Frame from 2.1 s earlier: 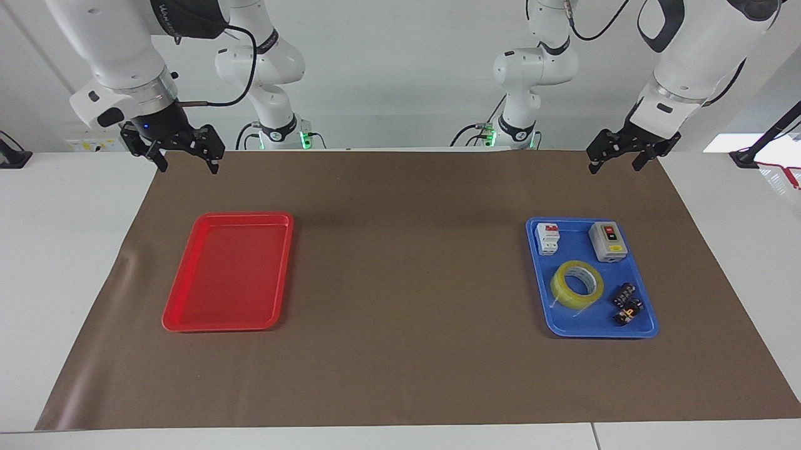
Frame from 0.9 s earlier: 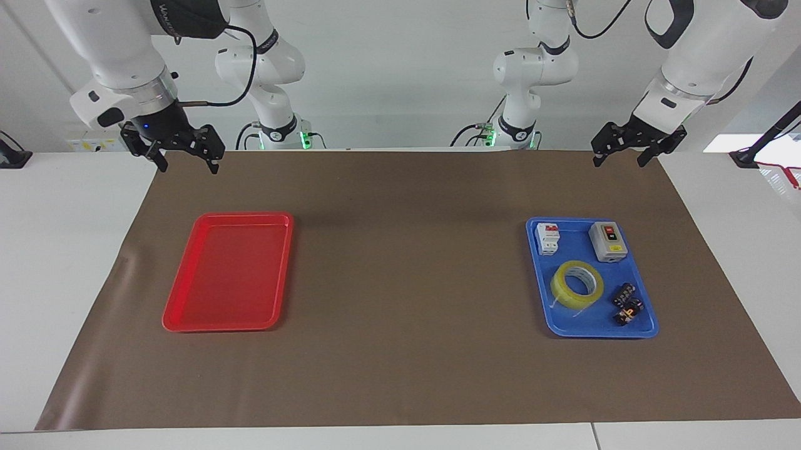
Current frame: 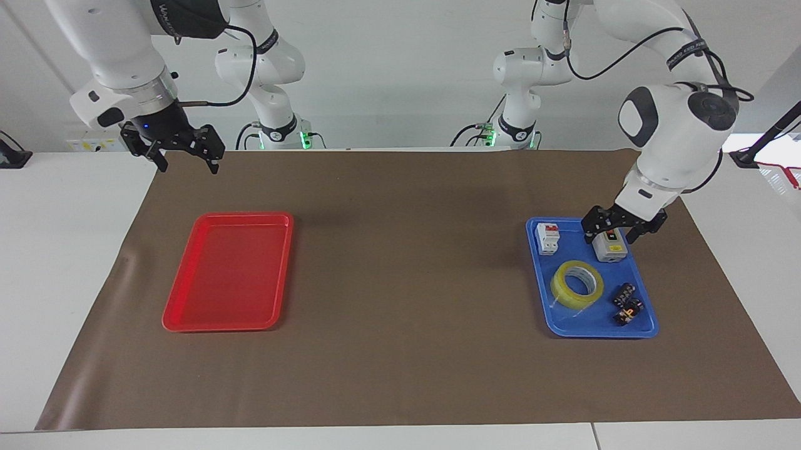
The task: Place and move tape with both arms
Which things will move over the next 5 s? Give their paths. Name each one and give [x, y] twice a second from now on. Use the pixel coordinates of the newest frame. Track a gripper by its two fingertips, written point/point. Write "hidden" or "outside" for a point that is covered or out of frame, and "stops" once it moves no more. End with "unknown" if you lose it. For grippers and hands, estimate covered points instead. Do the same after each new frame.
yellow tape roll: [577, 285] [577, 285] [577, 285] [577, 283] [574, 276] [542, 252] [451, 253] [421, 258] stops
robot's left gripper: [592, 240]/[631, 239] [591, 270]/[627, 268] [586, 281]/[620, 279] [584, 285]/[610, 284] [598, 274]/[606, 274] [559, 250]/[567, 249] [464, 250]/[471, 248] [433, 256]/[440, 255] [432, 259]/[440, 257] [429, 255]/[461, 247] [485, 240]/[521, 230]
robot's right gripper: [165, 168]/[213, 170] [165, 168]/[213, 170] [165, 168]/[213, 170] [165, 168]/[213, 170] [165, 168]/[213, 170] [165, 168]/[213, 170] [165, 168]/[213, 170] [165, 168]/[213, 170] [165, 168]/[213, 170] [166, 168]/[213, 170] [199, 189]/[246, 186]

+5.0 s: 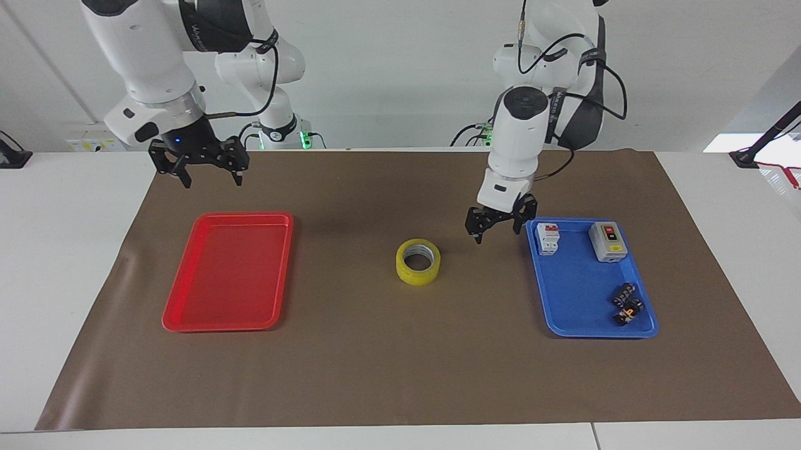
yellow tape roll: [418, 261] [418, 261] [418, 261] [418, 261] [418, 261] [417, 254] [362, 260] [277, 264] [235, 261] stops
robot's left gripper: [479, 241]/[514, 232] [560, 212]/[597, 206] [595, 195]/[633, 189] [606, 190]/[644, 185] [608, 188]/[646, 183] [609, 185]/[647, 180] [618, 174]/[658, 170] stops
robot's right gripper: [191, 185]/[238, 183] [316, 241]/[358, 233] [382, 265]/[418, 257] [386, 275]/[418, 263] [391, 275]/[413, 264] [397, 268]/[404, 265] [348, 271]/[357, 269] [248, 276]/[257, 274] [201, 272]/[209, 269] [214, 269]/[223, 266] [215, 271]/[226, 267]

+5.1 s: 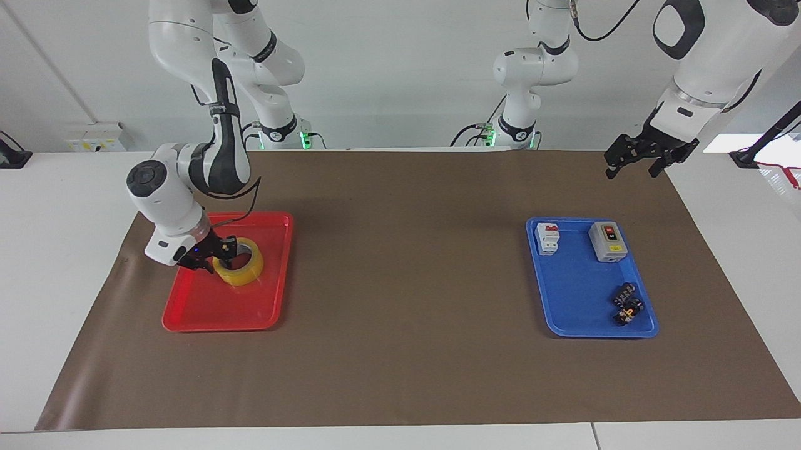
robot's right gripper: [212, 271]/[228, 266] [186, 268]/[225, 262] [172, 236]/[214, 239] [172, 170]/[216, 178] [171, 164]/[216, 170] [167, 159]/[214, 162] [167, 161]/[215, 163] [167, 161]/[215, 163] [167, 161]/[215, 163] [170, 162]/[218, 163] [163, 161]/[211, 164]

